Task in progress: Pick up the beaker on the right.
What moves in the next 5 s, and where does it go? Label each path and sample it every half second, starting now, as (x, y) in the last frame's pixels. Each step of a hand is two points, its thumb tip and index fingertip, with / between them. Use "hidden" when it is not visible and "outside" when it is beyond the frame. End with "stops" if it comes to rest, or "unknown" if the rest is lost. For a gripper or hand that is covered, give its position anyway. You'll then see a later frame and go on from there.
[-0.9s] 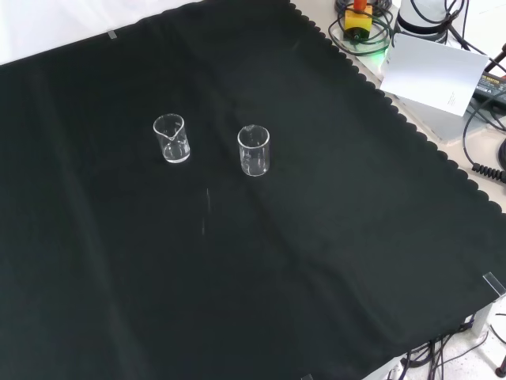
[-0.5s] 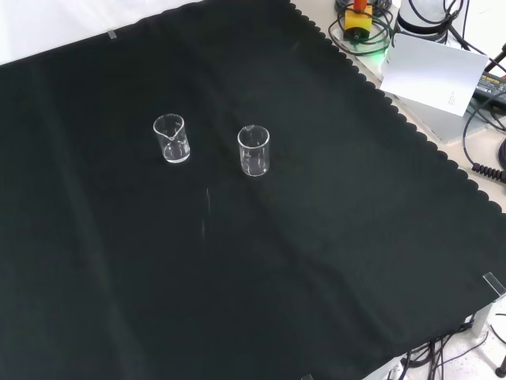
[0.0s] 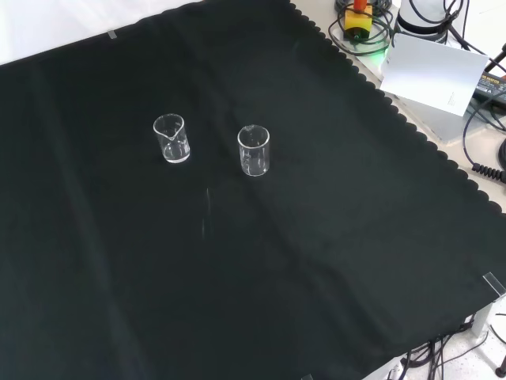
five-fingered robot hand: outside outside outside (206, 55)/(153, 41) (193, 70)/(139, 56) (183, 93)/(129, 84) (188, 105)/(136, 101) (194, 116)/(141, 116) (196, 123)/(141, 124) (194, 130)/(140, 131) (191, 135)/(145, 139)

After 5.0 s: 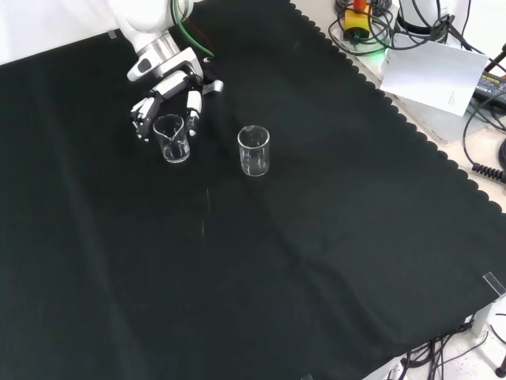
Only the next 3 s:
clear glass beaker: (172, 139) (172, 139) (172, 139) (172, 139) (172, 140) (173, 137) (175, 128)
five-fingered robot hand: (191, 135)/(145, 139) (191, 137)/(143, 139) (192, 139)/(143, 142) (192, 142)/(145, 146) (191, 143)/(146, 149) (192, 142)/(149, 147) (194, 135)/(151, 136)

